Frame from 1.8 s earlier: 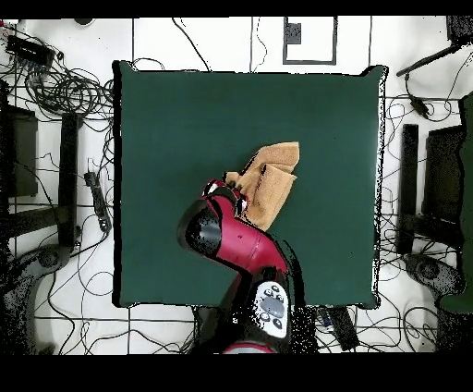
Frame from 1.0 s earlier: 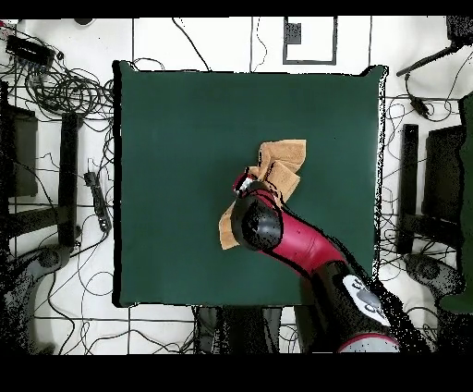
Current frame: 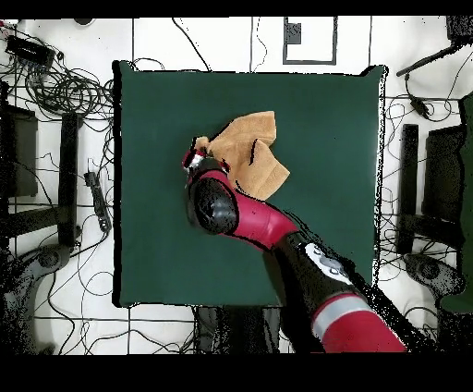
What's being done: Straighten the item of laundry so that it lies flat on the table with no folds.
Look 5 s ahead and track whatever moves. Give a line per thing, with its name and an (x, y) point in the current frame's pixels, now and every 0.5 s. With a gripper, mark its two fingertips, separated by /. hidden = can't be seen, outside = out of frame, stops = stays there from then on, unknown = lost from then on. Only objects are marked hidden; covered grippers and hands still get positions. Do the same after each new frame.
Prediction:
tan towel: (239, 165) (227, 149) (214, 149) (205, 149) stops
gripper: (203, 148)/(204, 149) (185, 132)/(185, 132) (164, 131)/(164, 131) (152, 140)/(164, 146) (149, 147)/(162, 153) (188, 166)/(201, 172) (234, 185)/(247, 191) (264, 201)/(276, 208) (266, 201)/(278, 207) (268, 200)/(280, 206) (278, 192)/(290, 199)

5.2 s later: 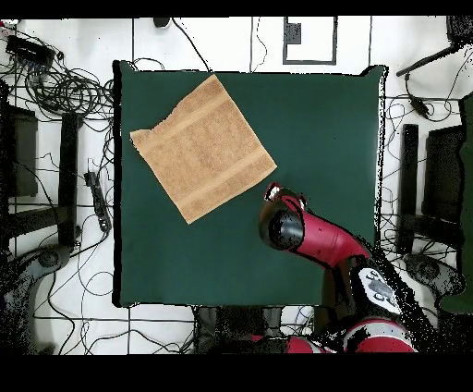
gripper: (280, 186)/(292, 193) (270, 163)/(283, 169) (264, 148)/(278, 154) (268, 150)/(280, 155) (264, 148)/(277, 153) (260, 147)/(274, 151) (264, 147)/(277, 152) (263, 148)/(276, 153) (265, 149)/(278, 154) (284, 164)/(297, 169) (283, 161)/(297, 167)

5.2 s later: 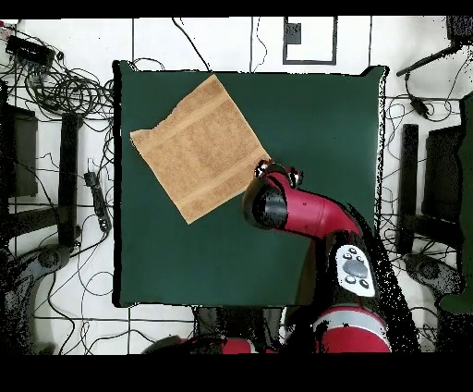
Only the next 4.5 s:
tan towel: (203, 149) (203, 149) (203, 149) (203, 149) (202, 148) (202, 148) (208, 149) (223, 152) (236, 155) (236, 155)
gripper: (273, 161)/(287, 166) (261, 162)/(275, 167) (257, 166)/(270, 170) (256, 161)/(270, 165) (260, 159)/(260, 159) (260, 159)/(260, 159) (264, 161)/(264, 161) (286, 168)/(286, 168) (295, 172)/(295, 172) (294, 172)/(308, 177)

